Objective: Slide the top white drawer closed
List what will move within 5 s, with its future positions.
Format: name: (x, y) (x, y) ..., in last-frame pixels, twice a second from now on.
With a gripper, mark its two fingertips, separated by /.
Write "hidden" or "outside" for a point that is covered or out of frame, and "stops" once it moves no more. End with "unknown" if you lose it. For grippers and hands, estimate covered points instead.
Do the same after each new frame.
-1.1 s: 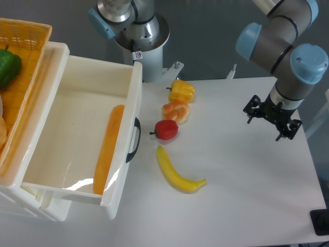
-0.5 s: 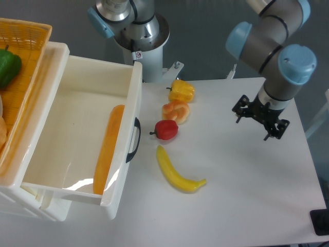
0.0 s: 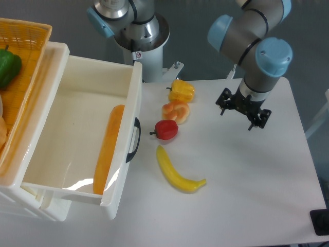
white drawer with black handle: (84, 135) (84, 135) (84, 135) (84, 135) (84, 135) (83, 135) (80, 135) (74, 134) (65, 133) (52, 130) (40, 128)
long orange baguette: (109, 149) (109, 149) (109, 149) (109, 149) (109, 149) (108, 149) (105, 149) (97, 148) (86, 147) (74, 144) hidden
gripper: (249, 128)/(224, 114) (230, 125)/(205, 113) (195, 126)/(194, 126) (171, 132)/(171, 132) (153, 141)/(153, 141) (142, 142)/(142, 142) (137, 142)/(137, 142) (131, 141)/(131, 141) (120, 141)/(120, 141) (105, 137)/(105, 137) (92, 136)/(92, 136)

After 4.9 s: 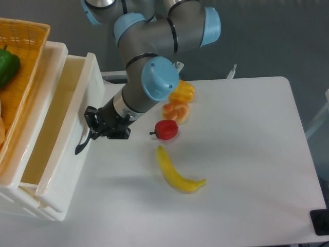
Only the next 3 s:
white drawer with black handle: (41, 128) (34, 127) (29, 126) (23, 125) stops
gripper: (94, 136)/(94, 136) (84, 136)/(84, 136) (78, 139)/(78, 139) (70, 144)/(70, 144) (70, 149)/(66, 146) (114, 160)/(85, 144) (175, 154)/(145, 144)

